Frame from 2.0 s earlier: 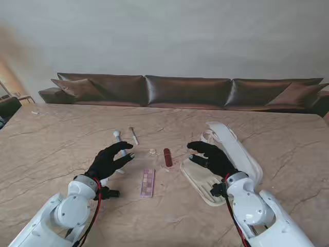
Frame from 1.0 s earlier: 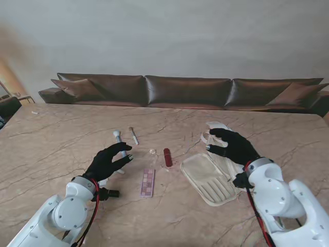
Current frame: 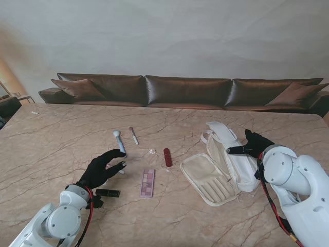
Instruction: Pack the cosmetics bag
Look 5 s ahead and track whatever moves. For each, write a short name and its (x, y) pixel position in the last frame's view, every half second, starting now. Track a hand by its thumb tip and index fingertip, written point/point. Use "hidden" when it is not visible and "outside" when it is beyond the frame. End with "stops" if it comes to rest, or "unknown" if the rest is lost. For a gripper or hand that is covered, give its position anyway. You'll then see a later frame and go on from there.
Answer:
white cosmetics bag: (222, 166) (222, 166) (222, 165) (221, 164) (215, 160) (207, 153) (202, 154) (201, 156) stops
left hand: (125, 163)/(125, 154) (123, 165)/(123, 157) (124, 165)/(124, 157) (128, 165)/(128, 158) (131, 166)/(131, 158) (132, 167)/(129, 158) (134, 171)/(126, 165) (143, 180)/(131, 173) (151, 184)/(138, 173) (159, 188)/(145, 172) (152, 187)/(145, 169)
right hand: (227, 151)/(246, 130) (220, 152)/(240, 135) (222, 153)/(236, 138) (228, 152)/(232, 138) (221, 144)/(224, 130) (215, 136)/(216, 121) (209, 137)/(210, 122) (207, 139)/(208, 125) stops

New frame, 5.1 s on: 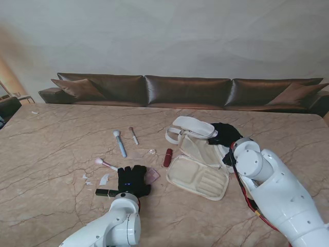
white cosmetics bag: (201, 157) (200, 158) (200, 158) (200, 159) (200, 159) (199, 161) (196, 167) (195, 171) (193, 173) (193, 175) (192, 178)
pink eyeshadow palette: (145, 181) (142, 179) (142, 178) (142, 180) (142, 181) (144, 179) (147, 167) (169, 165) (189, 167) (200, 169) (207, 170)
left hand: (150, 186)/(145, 168) (145, 185)/(142, 168) (145, 185)/(143, 165) (145, 187)/(143, 165) (145, 187)/(145, 172) (145, 183)/(146, 172) (149, 172)/(151, 162) (170, 168)/(172, 160) (189, 169)/(191, 163) (199, 171)/(202, 164) (205, 171)/(209, 165)
right hand: (207, 142)/(209, 126) (207, 142)/(208, 127) (206, 142)/(207, 127) (205, 143)/(206, 128) (204, 143)/(206, 128) (204, 144)/(205, 129) (202, 149)/(204, 133) (199, 152)/(201, 136) (197, 154)/(198, 138) (197, 155)/(198, 140) (199, 156)/(200, 142)

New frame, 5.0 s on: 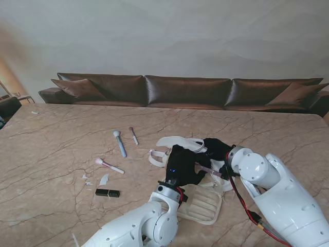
white cosmetics bag: (192, 178) (194, 179) (195, 180) (197, 180) (203, 180) (208, 180) (207, 179) (205, 178) (203, 179) stops
pink eyeshadow palette: (207, 170) (202, 170) (200, 173) (202, 175) (207, 176) (212, 178) (211, 177) (209, 176) stops
dark red lipstick tube: hidden hidden hidden hidden hidden (168, 157) (168, 157) (168, 158) (167, 158) hidden (150, 162)
left hand: (205, 171)/(209, 165) (198, 172)/(204, 165) (196, 172)/(202, 164) (189, 170)/(193, 160) (178, 167)/(178, 154) (168, 163)/(163, 149) (168, 169)/(161, 150) (174, 167)/(164, 149) (168, 166)/(162, 150) (156, 165)/(154, 151) (144, 168)/(143, 154)
right hand: (199, 156)/(200, 142) (200, 158)/(202, 142) (200, 158)/(202, 143) (203, 159)/(205, 143) (208, 159)/(211, 143) (213, 159)/(217, 142) (212, 158)/(216, 141) (210, 158)/(215, 141) (209, 159)/(213, 142) stops

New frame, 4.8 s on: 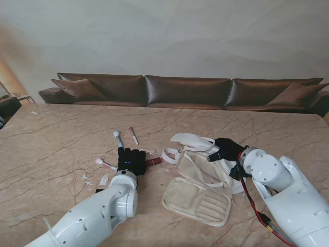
white cosmetics bag: (202, 179) (202, 179) (202, 179) (200, 179) (196, 179) (190, 178) (186, 178) (183, 178) (181, 178) stops
pink eyeshadow palette: (207, 177) (207, 177) (207, 177) (205, 177) (200, 176) (195, 175) hidden hidden hidden hidden (186, 175)
dark red lipstick tube: (152, 162) (147, 162) (147, 163) (145, 162) (146, 159) (171, 163) (181, 166) (188, 169) (190, 169) (187, 171) (186, 169)
left hand: (144, 167)/(144, 153) (143, 169)/(142, 156) (147, 170)/(146, 155) (144, 167)/(145, 153) (145, 162)/(147, 151) (168, 166)/(172, 156) (178, 169)/(182, 158) (184, 171)/(189, 161) (185, 170)/(192, 160) (181, 169)/(189, 158) (166, 164)/(174, 154)
right hand: (207, 158)/(212, 142) (207, 158)/(212, 142) (207, 159)/(211, 142) (205, 159)/(209, 142) (200, 158)/(204, 141) (194, 157)/(198, 141) (190, 156)/(194, 140) (186, 156)/(191, 140) (184, 156)/(188, 140) stops

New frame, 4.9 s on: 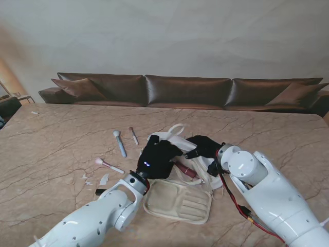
white cosmetics bag: (181, 176) (181, 175) (181, 175) (181, 175) (181, 175) (181, 176) (180, 176) (178, 177) (174, 177) stops
dark red lipstick tube: (186, 169) (187, 168) (187, 168) (187, 168) (187, 168) (186, 168) (185, 169) (183, 170) (180, 171) stops
black lipstick tube: (107, 193) (107, 193) (107, 193) (107, 193) (107, 192) (107, 190) (108, 187) (140, 170) (169, 169) (183, 171) (182, 169)
left hand: (173, 163)/(182, 153) (138, 168)/(145, 159) (114, 182)/(120, 170) (106, 196)/(114, 182) (106, 196)/(113, 185) (106, 192)/(111, 183) (107, 188)/(112, 179) (139, 173)/(144, 164) (166, 172)/(172, 163) (180, 172)/(186, 164) (180, 169)/(187, 160)
right hand: (185, 156)/(186, 140) (187, 154)/(190, 139) (188, 154)/(192, 138) (187, 154)/(192, 138) (187, 154)/(192, 139) (186, 154)/(191, 139) (185, 155)/(189, 139) (182, 155)/(185, 139) (179, 155)/(182, 139) stops

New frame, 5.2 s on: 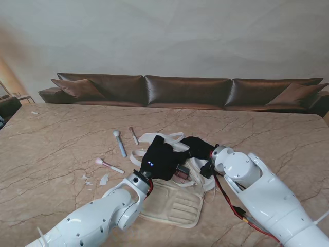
white cosmetics bag: (172, 178) (172, 176) (171, 175) (170, 172) (169, 170) (168, 168) (166, 167) stops
dark red lipstick tube: (178, 172) (178, 171) (178, 170) (177, 167) (176, 163) (175, 162) (173, 161) stops
black lipstick tube: (179, 168) (175, 166) (173, 168) (174, 169) (176, 170) (175, 169) (172, 168) stops
left hand: (177, 168)/(186, 158) (172, 166)/(178, 156) (167, 164)/(174, 155) (162, 168)/(166, 160) (156, 173)/(158, 166) (163, 179)/(163, 169) (174, 186)/(172, 172) (183, 191)/(180, 174) (186, 188)/(181, 172) (180, 183)/(181, 173) (178, 180)/(181, 171)
right hand: (178, 156)/(180, 141) (178, 157)/(179, 141) (177, 155)/(178, 139) (177, 153)/(180, 137) (178, 150)/(181, 134) (176, 149)/(181, 133) (175, 148)/(180, 133) (173, 147)/(179, 133) (172, 148)/(178, 134) stops

